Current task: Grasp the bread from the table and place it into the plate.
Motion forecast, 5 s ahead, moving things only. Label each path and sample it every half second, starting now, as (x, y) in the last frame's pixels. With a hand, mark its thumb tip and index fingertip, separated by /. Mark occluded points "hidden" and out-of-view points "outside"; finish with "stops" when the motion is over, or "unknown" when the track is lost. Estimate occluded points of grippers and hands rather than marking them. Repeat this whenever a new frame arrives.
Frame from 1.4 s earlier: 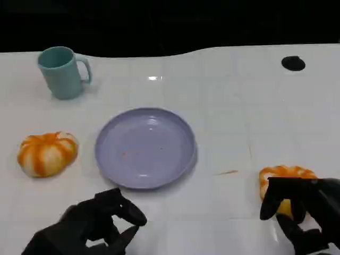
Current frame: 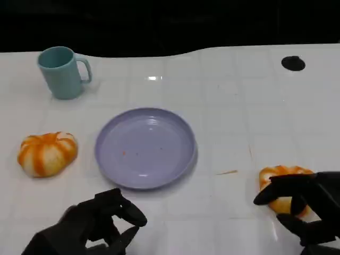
orange striped bread bun: (289, 191) (289, 191) (289, 191) (287, 189) (284, 183) (281, 174) (269, 160) (239, 149) (202, 142) (171, 137) (165, 143)
left robot hand: (138, 227)/(145, 223) (138, 227)/(145, 224) (138, 227)/(145, 224) (139, 226)/(146, 222) (140, 228)/(148, 224) (141, 228)/(149, 224) (142, 228)/(150, 224) (143, 229)/(151, 225) (145, 231)/(153, 228) stops
right robot hand: (278, 216)/(255, 202) (290, 221)/(262, 183) (293, 226)/(266, 171) (287, 219)/(265, 171) (276, 206)/(261, 165) (267, 193)/(256, 162) (253, 182)/(246, 157) (224, 172)/(217, 148) (187, 163)/(179, 139) (159, 156)/(149, 130) (162, 161)/(149, 124)

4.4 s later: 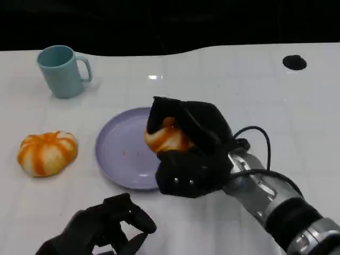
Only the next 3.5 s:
orange striped bread bun: (172, 135) (166, 142) (161, 149) (156, 155) stops
right robot hand: (158, 155)/(149, 132) (162, 160)/(149, 125) (165, 166)/(150, 119) (169, 171)/(150, 113) (208, 180)/(191, 143) (250, 191)/(235, 194) (275, 213)/(263, 222) (280, 222)/(269, 229)

